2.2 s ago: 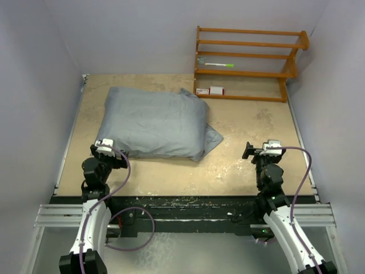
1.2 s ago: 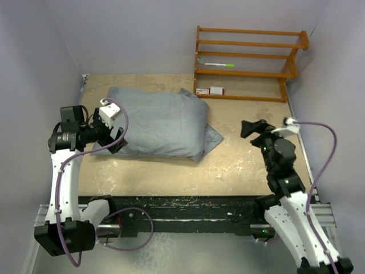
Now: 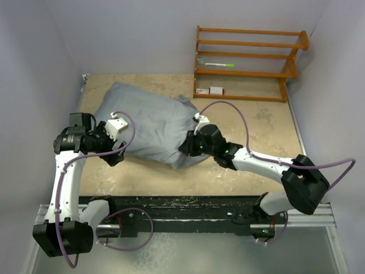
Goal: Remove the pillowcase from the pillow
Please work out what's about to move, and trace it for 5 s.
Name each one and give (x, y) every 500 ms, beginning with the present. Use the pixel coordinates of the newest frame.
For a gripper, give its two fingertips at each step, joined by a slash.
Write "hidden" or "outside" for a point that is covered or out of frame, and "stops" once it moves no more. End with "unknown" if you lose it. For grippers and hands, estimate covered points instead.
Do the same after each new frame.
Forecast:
grey pillowcase: (149, 125) (145, 129) (145, 129) (141, 126) (134, 122) (130, 127) (131, 129) (130, 129) (130, 128) (131, 126) (133, 124)
robot's left gripper: (110, 144)/(124, 158) (113, 146)/(125, 160) (115, 148)/(126, 163) (118, 144)/(129, 163) (120, 148)/(130, 170) (123, 144)/(130, 163) (122, 145)/(122, 145) (113, 143)/(113, 143) (112, 144)/(112, 144) (112, 145)/(113, 145) (115, 108)/(131, 128)
robot's right gripper: (179, 149)/(182, 148) (186, 156)/(201, 157) (189, 156)/(200, 157) (174, 131)/(175, 131) (135, 114)/(135, 114) (137, 118)/(137, 118) (149, 141)/(157, 138) (181, 166)/(196, 156) (173, 176)/(185, 163) (170, 159)/(170, 159) (165, 108)/(165, 108)

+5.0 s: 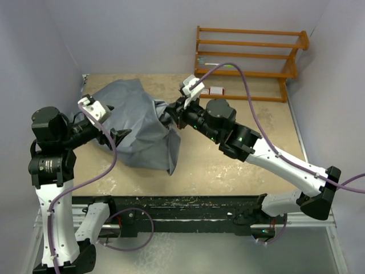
cream pillow with bear print: hidden hidden (127, 128) (127, 128) (127, 129) hidden hidden hidden hidden (127, 115) (126, 116)
grey pillowcase: (133, 124) (131, 126) (130, 131) (130, 133) (130, 135) (129, 134) (131, 130) (130, 125) (127, 119) stops
robot's left gripper: (115, 108)/(131, 128) (125, 120)/(137, 136) (125, 134)/(125, 134) (143, 142)/(143, 142) (145, 134)/(145, 134) (143, 136)/(143, 136) (141, 127)/(141, 127) (139, 124)/(139, 124) (137, 126)/(137, 126) (126, 114)/(126, 114) (132, 122)/(132, 122)
robot's right gripper: (165, 106)/(165, 106) (126, 115)/(126, 115) (148, 125)/(148, 125) (187, 123)/(203, 121) (168, 167)/(181, 166) (153, 159)/(165, 163) (148, 157)/(158, 164) (153, 142)/(160, 150) (147, 129)/(149, 130) (172, 82)/(172, 82) (166, 138)/(179, 137)

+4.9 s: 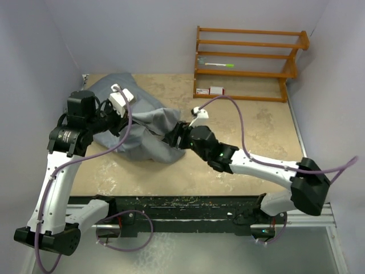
cream pillow with bear print: (127, 115) (124, 118) hidden (123, 120) (123, 120) (123, 120) (123, 119) (123, 117) (124, 115) (136, 114) (148, 114)
grey pillowcase: (128, 118) (126, 120) (125, 122) (125, 125) (125, 125) (125, 125) (125, 124) (124, 121) (125, 116) (136, 117) (148, 119)
robot's left gripper: (132, 120)/(132, 120) (128, 132)/(128, 132) (118, 131)/(127, 140) (129, 134)/(141, 151) (137, 144)/(143, 159) (142, 152)/(143, 168) (134, 145)/(135, 161) (135, 146)/(135, 148) (133, 128)/(133, 128) (134, 97)/(134, 97) (128, 90)/(128, 90)
robot's right gripper: (166, 134)/(179, 133) (145, 142)/(160, 144) (145, 147)/(158, 149) (141, 122)/(150, 124) (144, 117)/(152, 120) (144, 111)/(153, 113) (144, 113)/(153, 115) (148, 118)/(157, 119) (160, 110)/(169, 111) (171, 114)/(186, 104) (171, 83)/(190, 70)

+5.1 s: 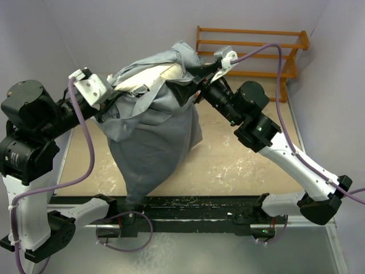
cream pillow with bear print: (151, 114) (132, 106) (141, 129) (148, 142) (151, 139) (152, 145) (149, 142) (147, 140) (145, 139) (147, 135) (155, 126)
grey pillowcase: (151, 120) (132, 108) (142, 130) (148, 144) (151, 141) (148, 155) (144, 153) (142, 149) (141, 146) (144, 140) (151, 131)
robot's left gripper: (123, 87)/(123, 87) (105, 78)/(105, 78) (128, 118)/(128, 118) (127, 127)/(127, 127) (127, 129)/(127, 129) (124, 132)/(124, 132) (123, 128)/(123, 128) (128, 130)/(128, 130) (131, 135)/(131, 135) (130, 136)/(130, 136) (124, 126)/(131, 148)
robot's right gripper: (168, 80)/(187, 67) (163, 79)/(181, 63) (173, 80)/(190, 62) (166, 109)/(172, 89) (178, 88)/(178, 88) (194, 106)/(194, 106) (197, 98)/(208, 91) (164, 122)/(168, 93) (163, 141)/(163, 116) (163, 138)/(163, 114) (155, 126)/(155, 126)

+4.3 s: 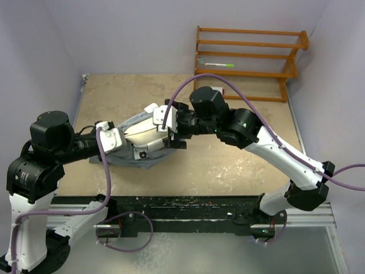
cream pillow with bear print: (144, 138) (151, 130) (159, 121) (163, 122) (165, 126) (173, 117) (170, 103) (172, 105) (174, 104) (179, 102) (173, 104)
grey pillowcase: (140, 144) (148, 135) (156, 126) (159, 127) (162, 132) (166, 130) (152, 113) (154, 120) (152, 121) (147, 127) (131, 140)
robot's left gripper: (131, 136)/(131, 136) (128, 139)/(128, 139) (120, 130)/(130, 158) (125, 128)/(134, 147) (129, 137)/(129, 137) (118, 136)/(128, 152) (105, 130)/(120, 147) (102, 129)/(114, 145) (103, 134)/(103, 134) (77, 138)/(77, 138) (95, 128)/(109, 144)
robot's right gripper: (164, 139)/(164, 115) (154, 140)/(153, 128) (176, 109)/(176, 108) (178, 114)/(179, 113) (185, 110)/(185, 109) (207, 93)/(208, 93) (214, 83)/(214, 82) (211, 84)/(211, 84) (213, 80)/(214, 80) (227, 81)/(228, 80) (216, 81)/(217, 81)

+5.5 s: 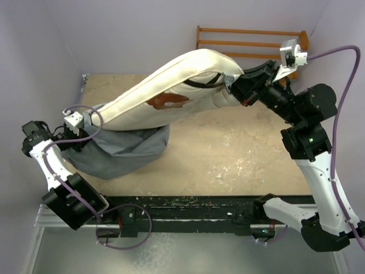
cream pillow with bear print: (170, 92) (185, 99) (201, 112) (210, 123) (208, 127) (207, 131) stops
robot's left gripper: (94, 135)/(94, 135) (76, 127)/(80, 128) (96, 98)/(114, 111) (102, 114)/(119, 127) (109, 131)/(126, 140) (109, 138)/(127, 143) (109, 139)/(128, 143) (112, 144)/(130, 149) (104, 144)/(124, 147) (106, 146)/(125, 149) (107, 148)/(126, 151)
robot's right gripper: (220, 74)/(220, 73) (236, 69)/(237, 68) (230, 98)/(231, 98) (244, 132)/(245, 133) (255, 122)/(274, 133) (270, 128)/(288, 141) (263, 134)/(285, 140) (258, 139)/(280, 143) (248, 144)/(269, 144) stops

